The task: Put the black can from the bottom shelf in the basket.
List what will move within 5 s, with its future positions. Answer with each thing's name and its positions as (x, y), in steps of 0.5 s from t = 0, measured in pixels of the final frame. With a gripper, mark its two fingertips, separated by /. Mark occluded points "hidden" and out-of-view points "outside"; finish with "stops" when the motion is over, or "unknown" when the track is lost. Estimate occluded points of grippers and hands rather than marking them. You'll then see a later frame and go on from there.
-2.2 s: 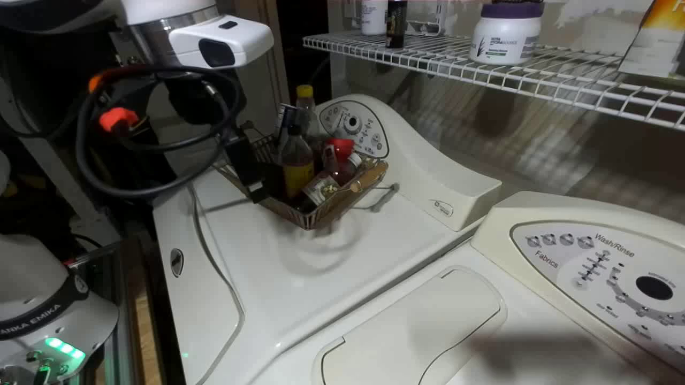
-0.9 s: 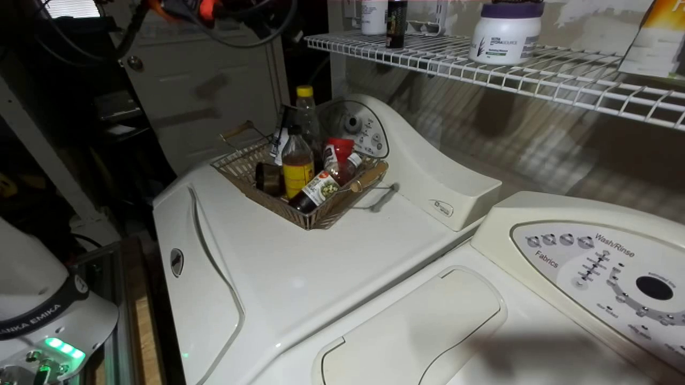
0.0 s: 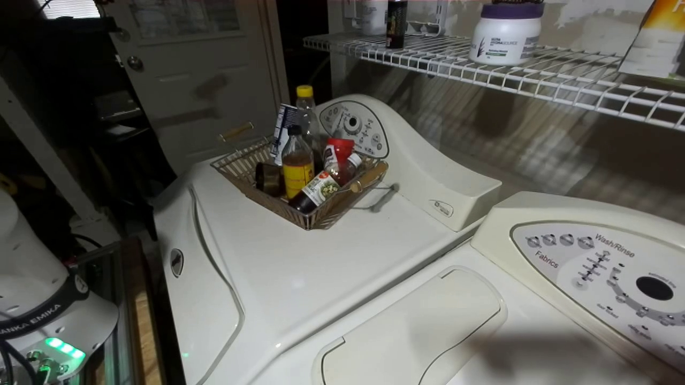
black spray can: (396, 22) (396, 22) (396, 22) (396, 22) (396, 22) (396, 22) (396, 22) (397, 22) (393, 13) (367, 14) (332, 62)
gripper: outside outside outside outside outside outside (419, 0)/(387, 1) (412, 7)/(395, 7) outside outside (345, 25)/(328, 24)

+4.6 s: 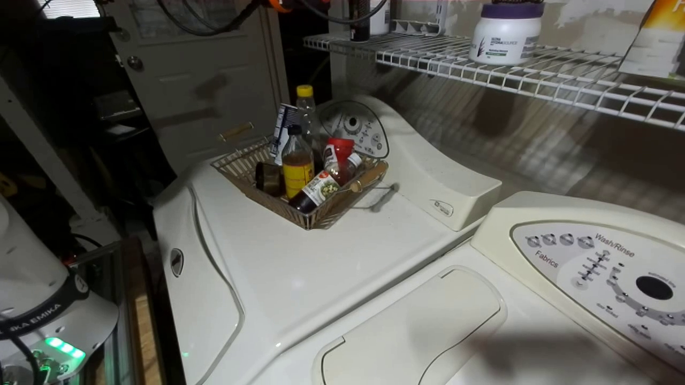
black spray can: (360, 16) (324, 73) (304, 83) (284, 89) (270, 98) (273, 116) (276, 134) (281, 153) (286, 169) (284, 183) (281, 189)
gripper: outside (338, 33)/(321, 32) (306, 52)/(290, 48) (288, 59)/(272, 53) (285, 90)/(270, 82) (288, 105)/(273, 97) (293, 118)/(278, 109) (301, 146)/(288, 130) (304, 166)/(294, 147) (305, 177)/(295, 153) (305, 181)/(288, 141)

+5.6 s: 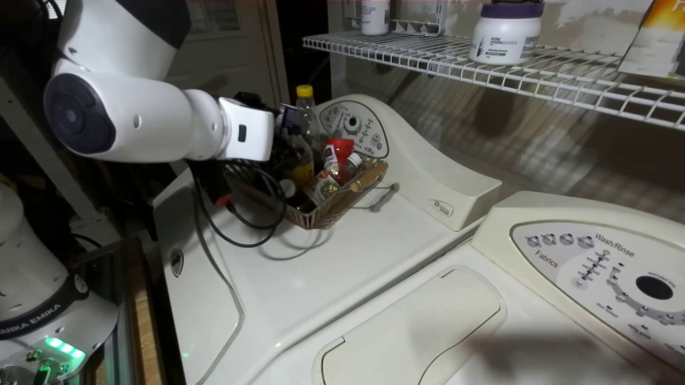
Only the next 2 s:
gripper: (300, 153)/(278, 118) (301, 145)/(276, 115) (302, 146)/(277, 121) (297, 144)/(270, 119) (289, 137)/(262, 112)

